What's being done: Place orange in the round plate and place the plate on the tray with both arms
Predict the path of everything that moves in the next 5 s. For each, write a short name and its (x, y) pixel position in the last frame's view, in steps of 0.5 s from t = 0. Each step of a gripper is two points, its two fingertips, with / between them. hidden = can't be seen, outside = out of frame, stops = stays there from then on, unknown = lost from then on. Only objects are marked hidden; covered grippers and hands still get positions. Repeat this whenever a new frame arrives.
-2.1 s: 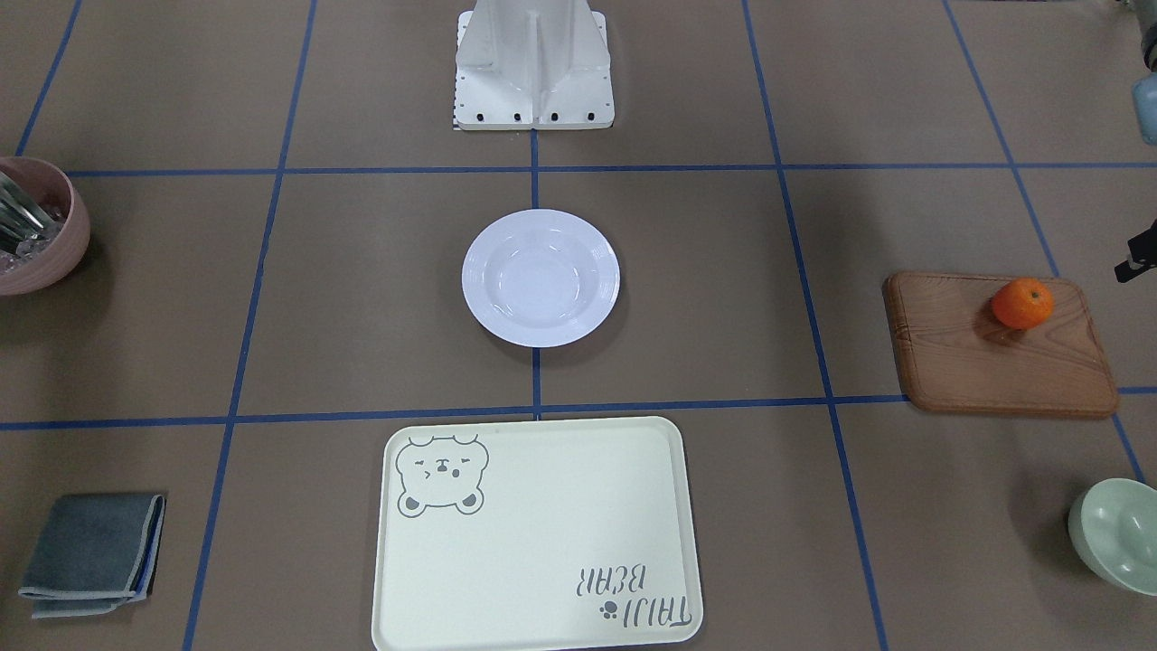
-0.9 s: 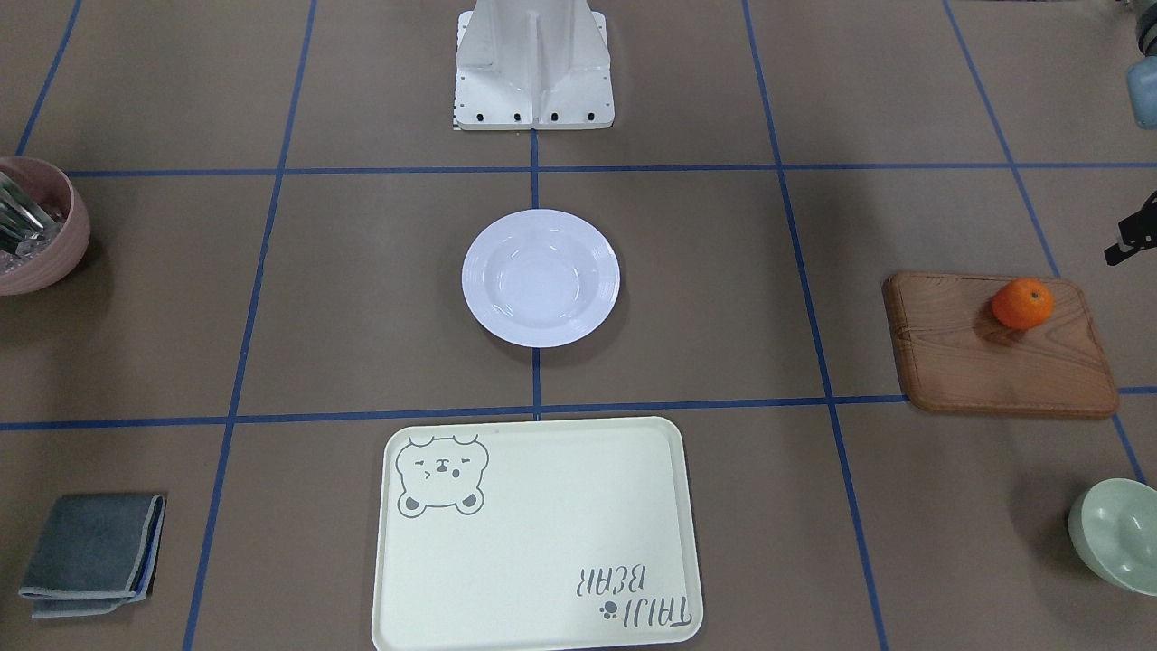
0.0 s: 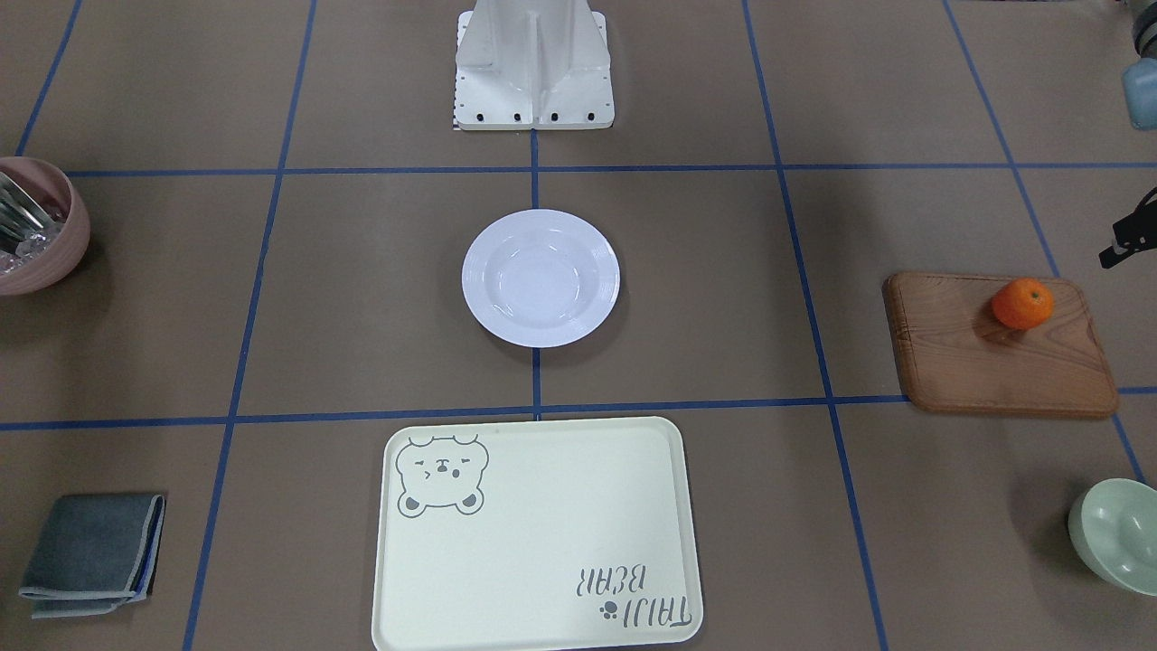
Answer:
orange: (1023, 304) (1023, 304) (1023, 304) (1023, 304) (1023, 304) (1023, 304) (1023, 304) (947, 302) (807, 294) (603, 276) (535, 268)
robot's left gripper: outside/(1104, 263) (1115, 291)/(1051, 282) (1086, 311)/(1021, 305) (1074, 315)/(1011, 310) (1068, 313)/(1006, 309) (1061, 312)/(1000, 308) (1048, 312)/(997, 308) (1002, 308)/(959, 304) (818, 297)/(776, 301) (614, 275)/(568, 282) (565, 263)/(520, 269)
robot's right gripper: outside outside outside outside (6, 286)/outside (10, 282)/outside (10, 282)/outside (11, 284)/outside (14, 286)/outside (20, 293)/outside (25, 293)/outside

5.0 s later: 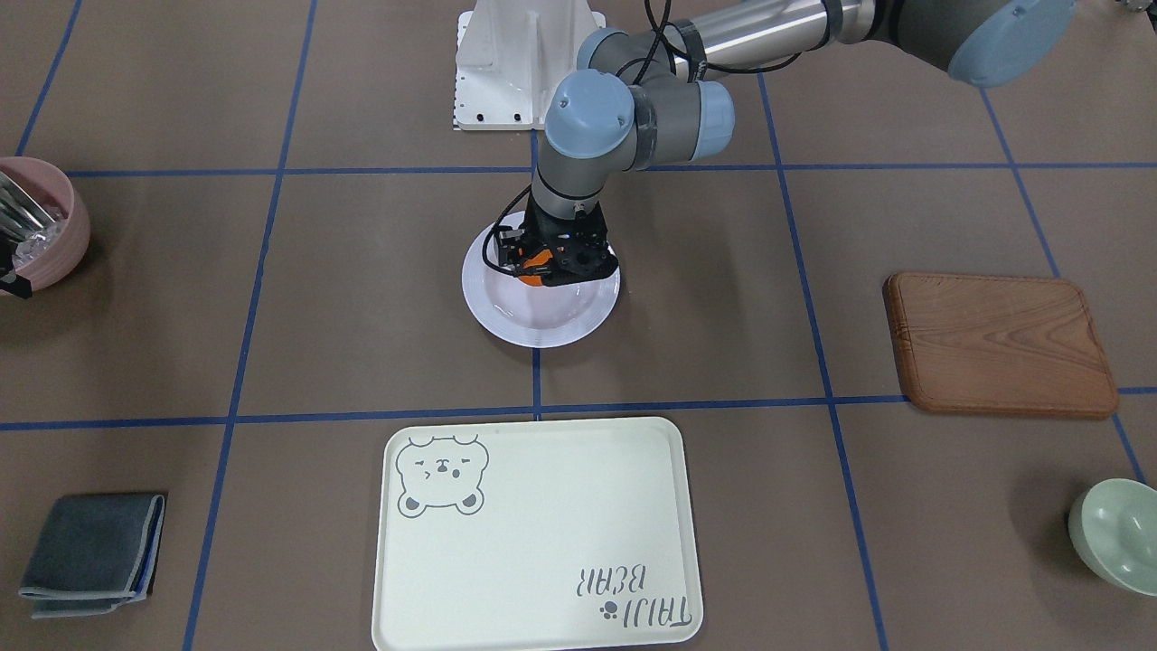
robot's left gripper: (565, 263)/(520, 269) (565, 266)/(520, 272) (571, 262)/(514, 268) (621, 250)/(563, 255) (695, 280)/(639, 286) (760, 299)/(703, 305) (765, 300)/(709, 306) stops
robot's right gripper: (25, 293)/outside (33, 294)/outside (58, 296)/outside (207, 299)/(139, 326) (415, 268)/(358, 282) (500, 244)/(455, 252) (498, 258)/(456, 262) (499, 266)/(467, 266) (502, 268)/(475, 266) (506, 267)/(481, 265) (507, 268)/(489, 266)

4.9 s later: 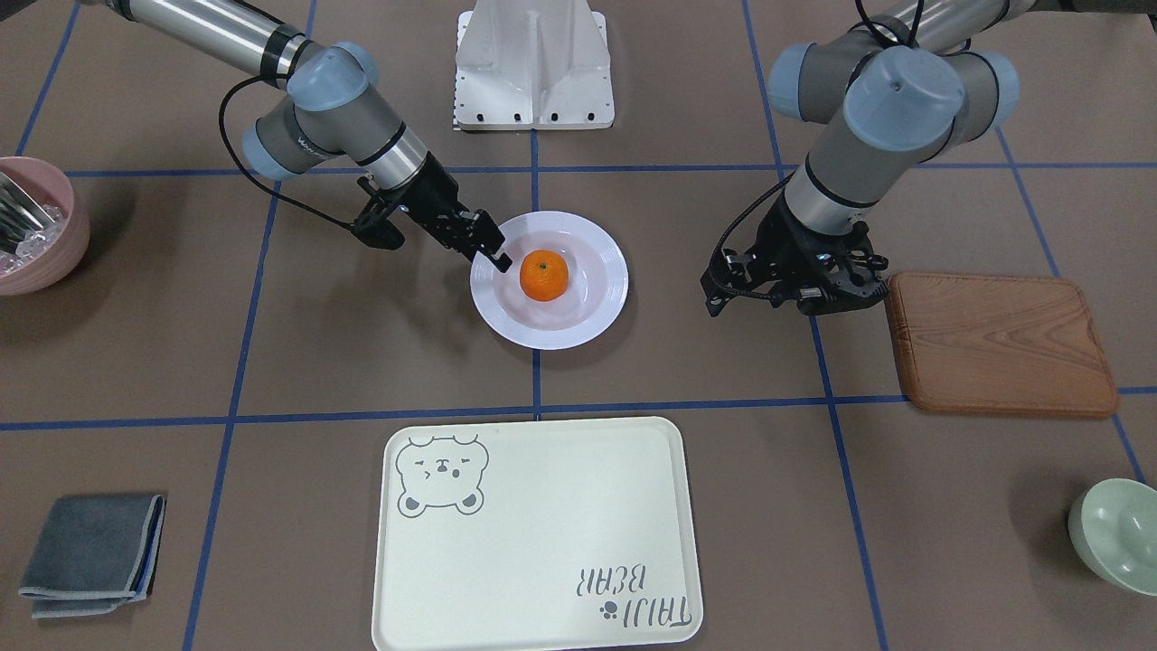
orange: (544, 275) (564, 291) (578, 302) (592, 313) (590, 361) (574, 434) (559, 508) (557, 523) (556, 537) (555, 550) (555, 550)
white round plate: (550, 280) (570, 288) (574, 291) (579, 294) (573, 336) (559, 407) (546, 479) (547, 496) (548, 512) (550, 526) (550, 526)
robot's left gripper: (770, 302)/(713, 309) (771, 302)/(715, 309) (773, 302)/(717, 310) (773, 302)/(717, 310) (778, 304)/(722, 311) (811, 286)/(755, 293) (836, 261)/(780, 267) (841, 259)/(785, 265) (841, 263)/(785, 270) (842, 268)/(786, 275) (883, 275)/(824, 276)
robot's right gripper: (507, 268)/(485, 266) (514, 267)/(509, 266) (520, 262)/(518, 262) (520, 261)/(518, 261) (514, 279)/(513, 279) (510, 371)/(509, 371) (497, 434)/(497, 434) (510, 463)/(509, 462) (501, 405)/(495, 399) (453, 322)/(431, 322) (302, 386)/(257, 387)

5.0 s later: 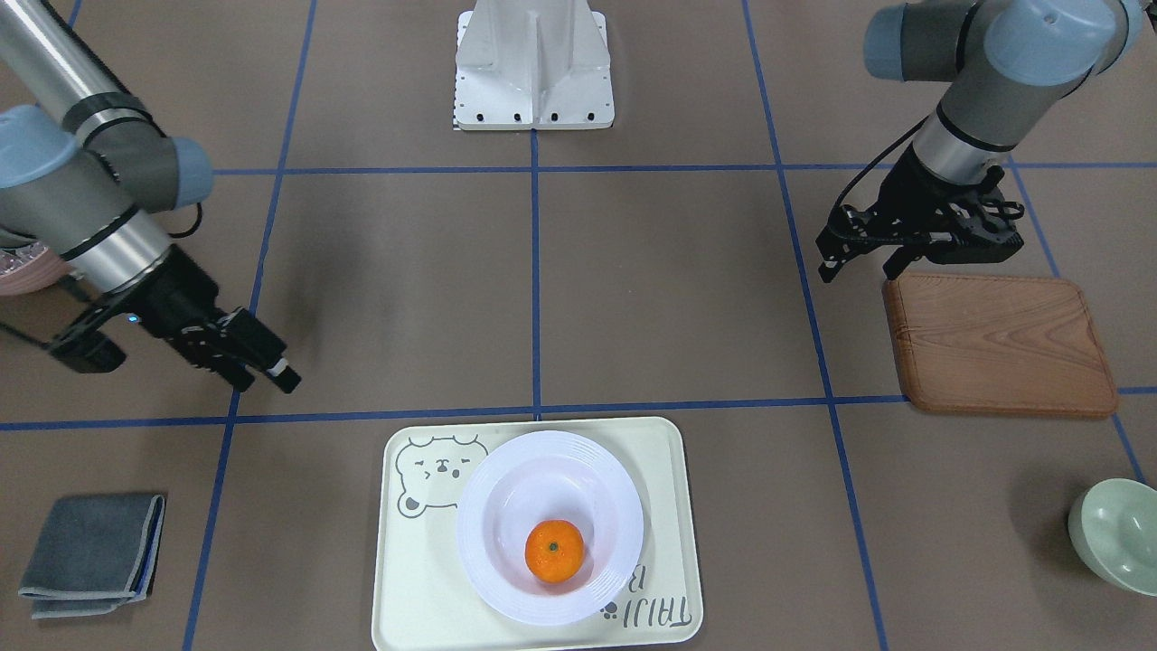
robot's left gripper: (883, 275)/(824, 276) (1000, 279)/(934, 277) (1113, 263)/(1039, 260) outside/(1087, 236) outside/(1103, 237) outside/(1103, 234) outside/(1103, 223) outside/(1098, 224) outside/(1095, 223) outside/(1094, 228) outside/(1098, 249)
robot's right gripper: (302, 386)/(257, 387) (104, 421)/(28, 435) outside outside outside outside outside outside outside outside outside

